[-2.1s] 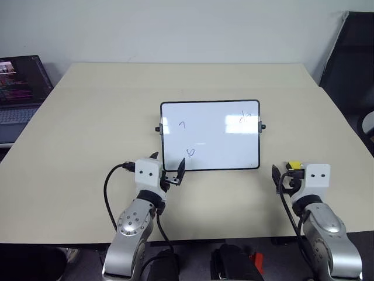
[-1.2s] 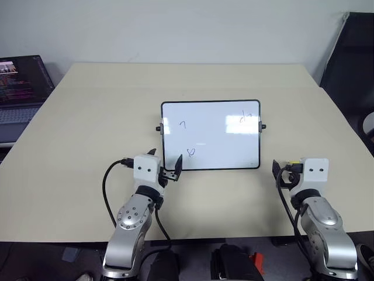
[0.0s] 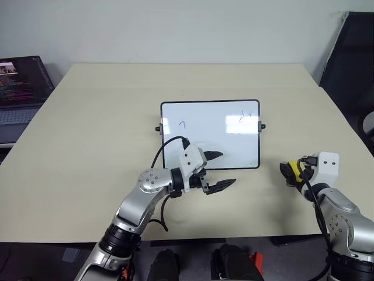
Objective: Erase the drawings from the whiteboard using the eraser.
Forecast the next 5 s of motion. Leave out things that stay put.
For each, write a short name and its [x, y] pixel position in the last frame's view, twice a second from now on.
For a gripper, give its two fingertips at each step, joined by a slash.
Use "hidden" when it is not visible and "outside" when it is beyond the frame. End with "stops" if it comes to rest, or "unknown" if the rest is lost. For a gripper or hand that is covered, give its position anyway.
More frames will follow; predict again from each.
yellow and black eraser: [296, 172] [296, 172] [298, 171] [295, 155] [272, 122] [262, 118] [251, 115] [247, 114] [250, 115] [253, 116] [251, 121]
left gripper: [223, 154]/[236, 180] [221, 155]/[235, 180] [220, 154]/[233, 179] [213, 149]/[227, 172] [217, 135]/[231, 157] [217, 135]/[229, 157] [215, 136]/[228, 157] [215, 136]/[228, 158] [215, 136]/[229, 158] [216, 136]/[229, 158] [212, 137]/[226, 158]
right gripper: [280, 163]/[305, 157] [282, 166]/[306, 159] [289, 164]/[302, 162] [284, 148]/[300, 148] [263, 116]/[278, 117] [253, 112]/[268, 112] [242, 110]/[256, 110] [238, 110]/[252, 110] [240, 111]/[255, 110] [243, 112]/[257, 111] [240, 117]/[255, 116]

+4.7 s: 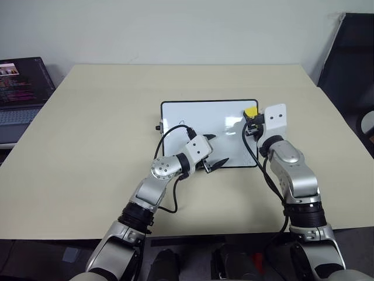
yellow and black eraser: [253, 116] [249, 125] [240, 131] [217, 128] [193, 125] [182, 122] [192, 133] [206, 135] [205, 133] [198, 150] [192, 151]
left gripper: [216, 136]/[229, 158] [209, 138]/[224, 158] [195, 143]/[213, 161] [183, 140]/[203, 158] [172, 138]/[193, 154] [166, 135]/[188, 150] [165, 134]/[188, 148] [169, 144]/[191, 158] [168, 156]/[190, 169] [165, 157]/[187, 170] [163, 155]/[185, 168]
right gripper: [244, 112]/[258, 111] [238, 121]/[253, 120] [228, 127]/[242, 126] [205, 126]/[219, 123] [183, 125]/[195, 120] [173, 123]/[184, 115] [183, 134]/[193, 126] [196, 136]/[207, 128] [194, 133]/[207, 126] [189, 153]/[198, 144] [185, 154]/[193, 144]

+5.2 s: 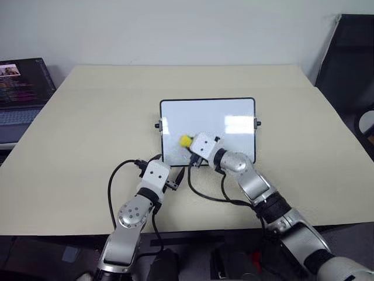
yellow and black eraser: [191, 144] [193, 136] [236, 136] [293, 152] [303, 166] [303, 165] [303, 162] [302, 162] [303, 162] [299, 163] [299, 163]
left gripper: [162, 154]/[185, 167] [161, 154]/[184, 167] [188, 138]/[210, 154] [222, 152]/[233, 177] [227, 155]/[234, 183] [224, 157]/[231, 185] [225, 157]/[231, 184] [225, 155]/[231, 183] [224, 154]/[230, 182] stops
right gripper: [183, 146]/[192, 138] [185, 138]/[195, 129] [223, 135]/[237, 129] [281, 148]/[296, 144] [292, 161]/[306, 158] [292, 160]/[306, 157] [291, 156]/[306, 153] [290, 156]/[305, 153] [291, 156]/[308, 153] [288, 156]/[313, 148] [288, 156]/[314, 147]

